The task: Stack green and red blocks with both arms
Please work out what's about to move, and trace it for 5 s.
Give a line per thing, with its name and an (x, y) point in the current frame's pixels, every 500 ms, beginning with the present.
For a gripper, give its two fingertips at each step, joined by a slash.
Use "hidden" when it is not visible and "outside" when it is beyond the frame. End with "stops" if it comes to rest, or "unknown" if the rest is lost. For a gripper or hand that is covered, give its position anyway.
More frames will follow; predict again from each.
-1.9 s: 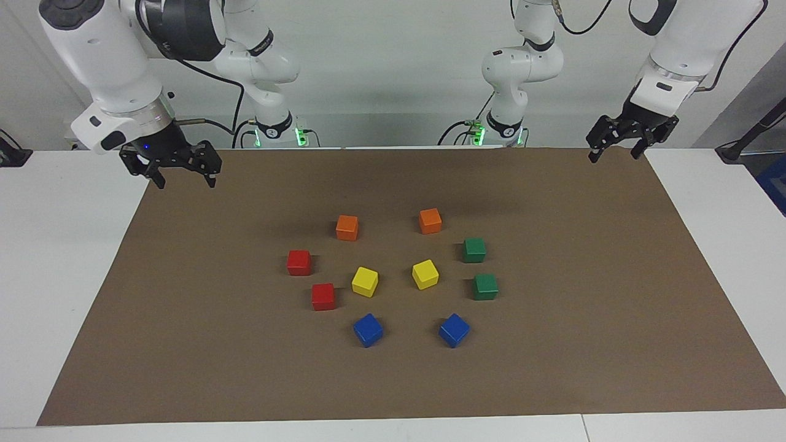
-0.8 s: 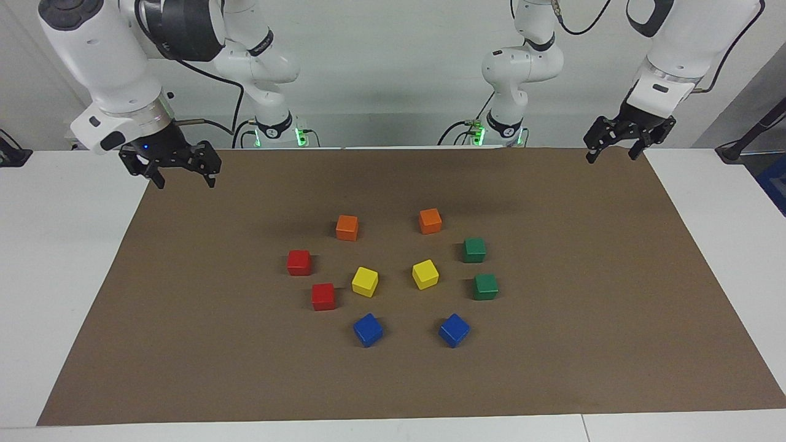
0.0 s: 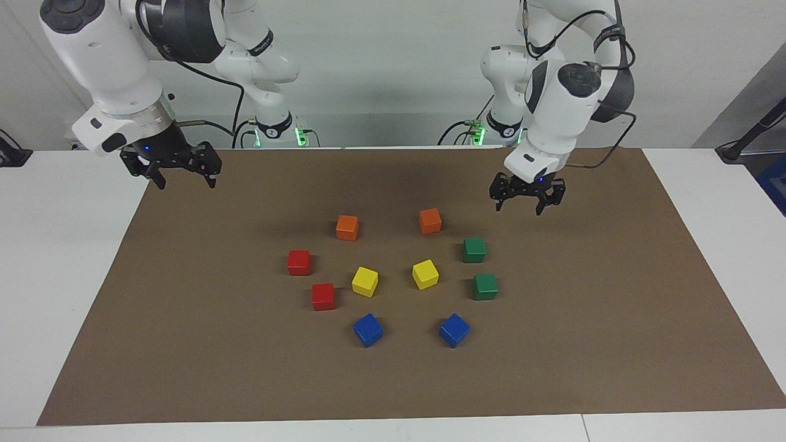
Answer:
green block: (474, 250) (474, 250) (474, 250) (474, 251) (476, 251) (504, 248) (571, 236) (619, 226) (622, 228) (617, 235) (617, 235)
robot's left gripper: (499, 211)/(536, 214) (478, 234)/(512, 238) (467, 243)/(500, 246) (459, 250)/(491, 254) (464, 255)/(483, 257) (478, 256)/(498, 258) (564, 238)/(585, 237) (627, 223)/(647, 223) (611, 232)/(629, 232) (607, 239)/(625, 240) (607, 240)/(625, 241)
robot's right gripper: (164, 184)/(210, 183) (164, 184)/(210, 183) (163, 184)/(210, 183) (162, 184)/(208, 183) (162, 184)/(208, 183) (162, 184)/(208, 183) (151, 184)/(197, 183) (151, 183)/(197, 181) (150, 165)/(196, 164) (151, 157)/(199, 156) (156, 156)/(203, 154)

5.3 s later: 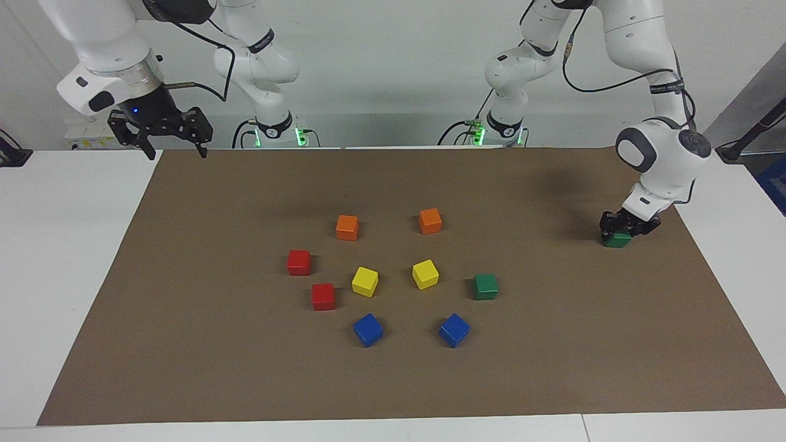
green block: (485, 287) (485, 287) (485, 287) (485, 287) (485, 287) (485, 287) (485, 287) (486, 288) (489, 288) (561, 255) (619, 230)
red block: (298, 263) (298, 263) (298, 263) (298, 263) (298, 263) (298, 263) (298, 263) (298, 263) (298, 263) (279, 262) (215, 269)
robot's left gripper: (603, 238)/(631, 240) (620, 235)/(655, 239) (559, 244)/(596, 245) (501, 258)/(537, 261) (474, 279)/(509, 281) (473, 287)/(508, 290) (468, 290)/(502, 293) (472, 292)/(497, 293) (481, 292)/(501, 293) (547, 262)/(569, 261) (608, 231)/(630, 232)
robot's right gripper: (151, 155)/(199, 153) (153, 155)/(200, 153) (175, 171)/(221, 169) (233, 238)/(274, 235) (257, 247)/(295, 245) (263, 246)/(299, 244) (267, 251)/(302, 249) (279, 257)/(313, 256) (281, 261)/(314, 259) (275, 262)/(295, 261) (183, 271)/(206, 269)

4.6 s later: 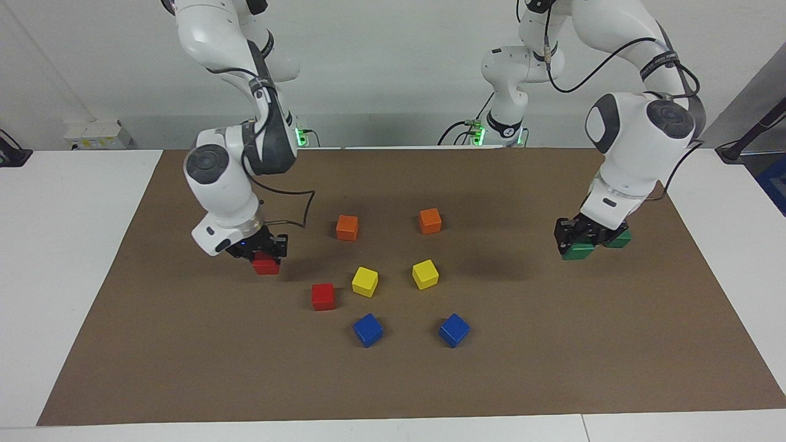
green block: (577, 247) (631, 226) (646, 218) (642, 219) (634, 222) (629, 225) stops
red block: (265, 262) (202, 272) (207, 270) (214, 271) stops
robot's left gripper: (562, 253)/(583, 252) (620, 227)/(642, 228) (646, 219)/(667, 221) (632, 223)/(652, 224) (620, 228)/(639, 228) (620, 229)/(637, 229) (617, 230)/(634, 229) (616, 231)/(634, 230) (616, 231)/(634, 231) (614, 229)/(646, 229) (629, 224)/(663, 225)
robot's right gripper: (259, 261)/(280, 261) (184, 271)/(206, 270) (201, 268)/(222, 266) (203, 271)/(224, 269) (207, 274)/(227, 272) (182, 259)/(220, 255) (233, 237)/(275, 238) (273, 266)/(313, 266) (298, 279)/(336, 277) (302, 286)/(338, 282) (304, 291)/(339, 287)

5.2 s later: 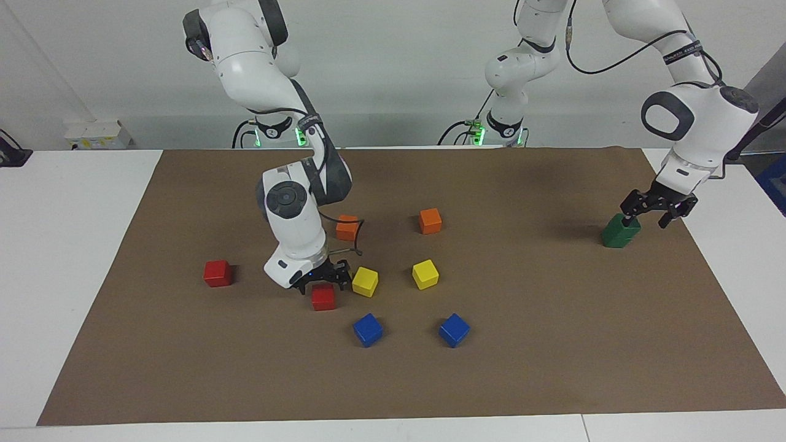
red block: (323, 296) (259, 274) (214, 239) (201, 247) (200, 254) (204, 261) (209, 263) stops
robot's left gripper: (634, 220)/(669, 222) (624, 211)/(661, 209) (613, 193)/(649, 189) (613, 172)/(650, 168) (611, 165)/(648, 160) (602, 161)/(640, 157) (599, 157)/(637, 153) (603, 154)/(643, 150) stops
robot's right gripper: (306, 292)/(335, 289) (257, 271)/(279, 271) (198, 230)/(221, 229) (188, 245)/(210, 243) (191, 251)/(213, 249) (195, 256)/(216, 254) (199, 257)/(220, 255) (201, 260)/(223, 258) (201, 260)/(222, 258) (192, 258)/(228, 255) (179, 239)/(218, 236)

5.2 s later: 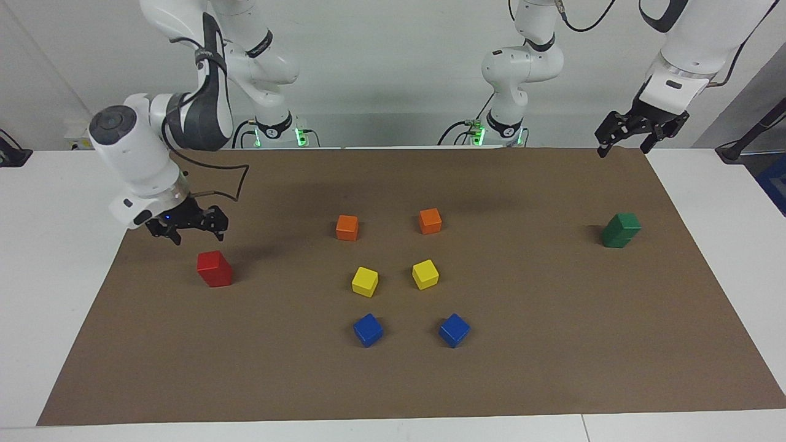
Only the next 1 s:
robot's right gripper: (173, 223)/(214, 219) (168, 172)/(213, 168) (156, 170)/(201, 167)

